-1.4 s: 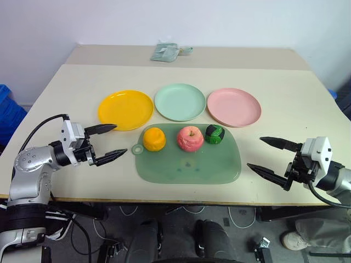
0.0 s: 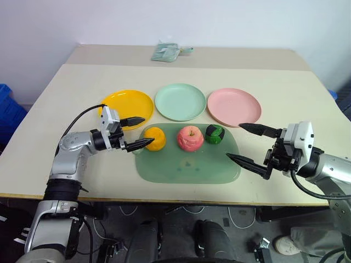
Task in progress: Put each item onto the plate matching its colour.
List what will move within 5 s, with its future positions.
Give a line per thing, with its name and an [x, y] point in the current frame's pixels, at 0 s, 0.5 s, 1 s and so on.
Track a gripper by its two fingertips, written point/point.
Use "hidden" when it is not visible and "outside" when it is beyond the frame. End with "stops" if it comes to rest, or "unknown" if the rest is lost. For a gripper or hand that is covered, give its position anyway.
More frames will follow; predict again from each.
orange fruit: [154, 139] [155, 140] [135, 113] [120, 106] [119, 108] stops
pink apple: [190, 139] [190, 139] [190, 139] [189, 139] [187, 138] [188, 138] [188, 138] [188, 138] [188, 138] [186, 139] [202, 129]
left gripper: [145, 119]/[155, 139] [154, 130]/[164, 147] [132, 107]/[146, 116] [125, 101]/[140, 108] [143, 104]/[156, 117] [152, 113]/[161, 130] [153, 115]/[162, 132] [142, 123]/[148, 144] [137, 125]/[144, 146] [137, 124]/[144, 146] [137, 120]/[145, 141]
right gripper: [239, 125]/[225, 153] [237, 122]/[224, 152] [239, 113]/[224, 142] [241, 105]/[224, 131] [239, 105]/[222, 131] [236, 99]/[218, 123] [230, 101]/[211, 125] [205, 106]/[190, 128] [191, 120]/[180, 141] [187, 126]/[179, 145] [199, 112]/[188, 130]

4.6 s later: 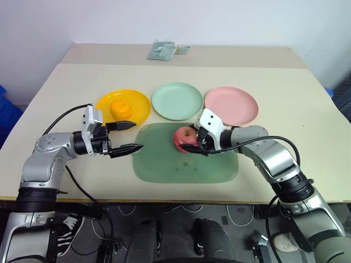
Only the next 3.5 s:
pink apple: [186, 139] [206, 126] [225, 113] [241, 102] [241, 102] [240, 102] [240, 102] [244, 102]
green and black toy watermelon: hidden hidden hidden [211, 133] [212, 131] [203, 110] [179, 104] [182, 107]
left gripper: [137, 124]/[144, 146] [137, 119]/[145, 140] [138, 114]/[147, 134] [139, 113]/[148, 134] [141, 117]/[148, 139] [138, 118]/[146, 139] [125, 113]/[137, 133] [129, 114]/[141, 134]
right gripper: [186, 127]/[179, 146] [202, 109]/[190, 126] [217, 90]/[202, 107] [217, 98]/[203, 117] [209, 123]/[206, 140] [204, 105]/[196, 116] [184, 99]/[174, 108] [210, 102]/[198, 119]

